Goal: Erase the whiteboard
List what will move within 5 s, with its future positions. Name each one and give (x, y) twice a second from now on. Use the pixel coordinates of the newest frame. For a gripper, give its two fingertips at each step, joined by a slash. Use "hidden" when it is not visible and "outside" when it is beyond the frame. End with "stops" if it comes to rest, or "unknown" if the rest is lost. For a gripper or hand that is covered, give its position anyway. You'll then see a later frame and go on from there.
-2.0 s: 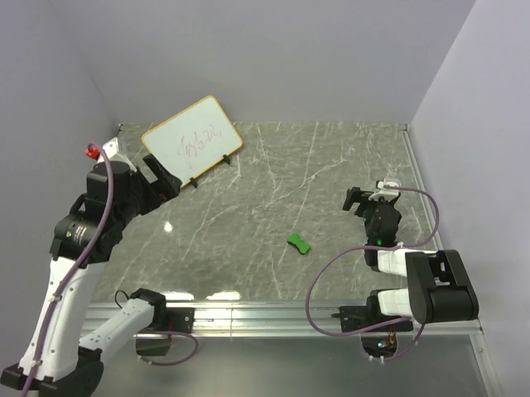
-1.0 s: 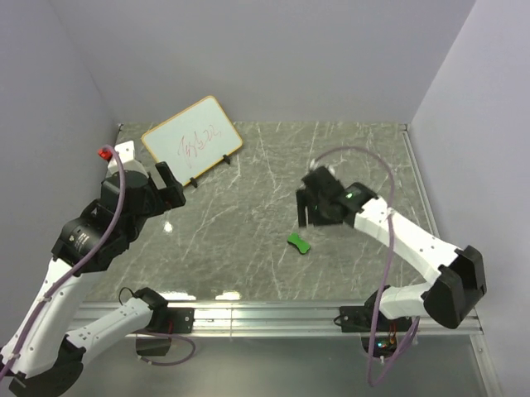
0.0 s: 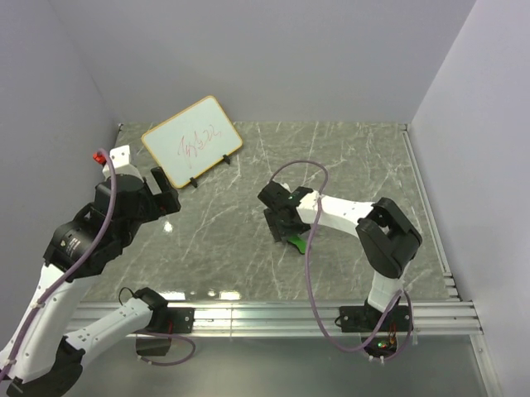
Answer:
yellow-framed whiteboard: (193, 141) (193, 141) (193, 141) (193, 141) (193, 141) (193, 141) (193, 141) (193, 141) (198, 139) (212, 149) (223, 169)
green eraser: (298, 243) (298, 243) (298, 243) (298, 245) (285, 220) (281, 202) (292, 207) (297, 208) (297, 207) (281, 197) (224, 162)
robot's left gripper: (141, 201)/(176, 191) (141, 201)/(175, 191) (145, 202)/(179, 191) (147, 202)/(180, 190) (155, 176)/(188, 166) (139, 162)/(162, 148) (135, 164)/(152, 151) (150, 148)/(160, 139) (166, 138)/(166, 138) (188, 162)/(188, 162) (206, 193)/(207, 193)
robot's right gripper: (281, 239)/(299, 232) (284, 240)/(305, 232) (288, 241)/(305, 234) (295, 245)/(301, 243) (290, 230)/(291, 230) (280, 203)/(283, 202) (289, 206)/(294, 205) (295, 206)/(300, 206) (296, 205)/(301, 205) (282, 197)/(287, 196) (221, 160)/(226, 160)

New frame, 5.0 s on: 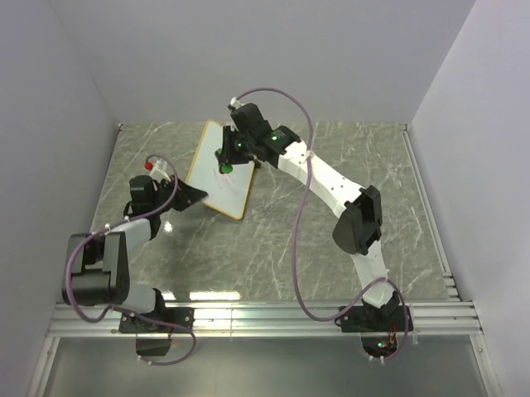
yellow-framed whiteboard: (222, 169) (238, 184) (240, 183) (241, 180) (243, 179) (242, 179) (234, 176) stops
green eraser: (224, 161) (227, 181) (241, 199) (248, 212) (223, 188) (252, 199) (235, 190) (236, 180) (246, 182) (245, 188) (229, 188)
robot's left gripper: (206, 194)/(207, 193) (220, 208)/(220, 208) (220, 205)/(220, 205) (221, 203)/(221, 203) (225, 204)/(225, 204) (225, 205)/(225, 204) (223, 206)/(223, 206) (223, 207)/(223, 206) (224, 210)/(224, 210) stops
robot's right gripper: (221, 161)/(226, 160) (226, 182)/(230, 182) (241, 203)/(245, 203) (244, 209)/(248, 210) (221, 189)/(225, 189) (249, 199)/(253, 200) (233, 189)/(237, 190) (227, 189)/(232, 190) (249, 182)/(253, 184) (239, 187)/(243, 189) (226, 188)/(230, 190)

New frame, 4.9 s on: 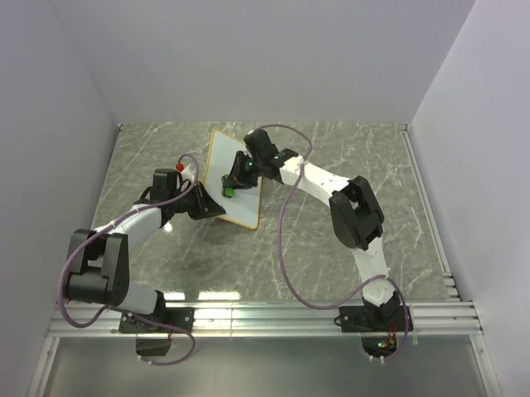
yellow-framed whiteboard: (234, 179) (234, 179) (234, 176) (233, 181) (233, 183) (233, 183) (233, 183) (235, 176) (236, 152) (235, 152) (238, 160)
green eraser: (228, 186) (238, 202) (219, 166) (238, 164) (240, 174) (240, 163) (249, 166) (268, 177) (308, 207) (314, 214) (315, 215)
robot's left gripper: (224, 212)/(225, 211) (225, 212)/(226, 212) (225, 210)/(226, 210) (224, 214)/(225, 213) (224, 215)/(224, 215) (224, 216)/(225, 216) (224, 216)/(225, 216) (224, 209)/(224, 209) (220, 183)/(221, 183) (215, 179)/(215, 179) (217, 184)/(218, 184)
robot's right gripper: (225, 187)/(229, 189) (235, 203)/(239, 204) (216, 166)/(220, 167) (239, 163)/(243, 165) (241, 176)/(245, 177) (224, 161)/(227, 163) (249, 164)/(253, 166) (254, 187)/(258, 188) (308, 207)/(314, 208) (305, 213)/(331, 217) (309, 220)/(334, 224)

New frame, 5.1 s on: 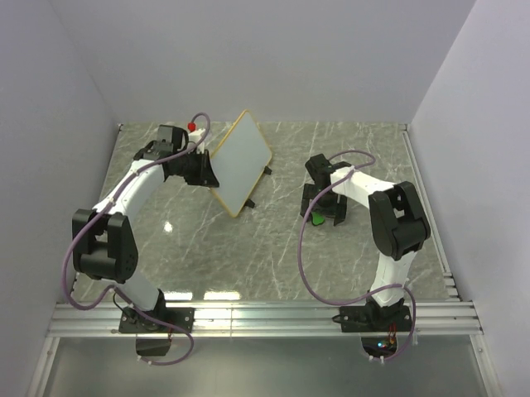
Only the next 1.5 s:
robot's left gripper: (218, 185)/(219, 185) (210, 188)/(219, 187) (188, 179)/(213, 177) (153, 180)/(182, 170)
robot's right gripper: (309, 220)/(334, 224) (309, 219)/(335, 223) (310, 218)/(335, 223) (291, 161)/(315, 169)

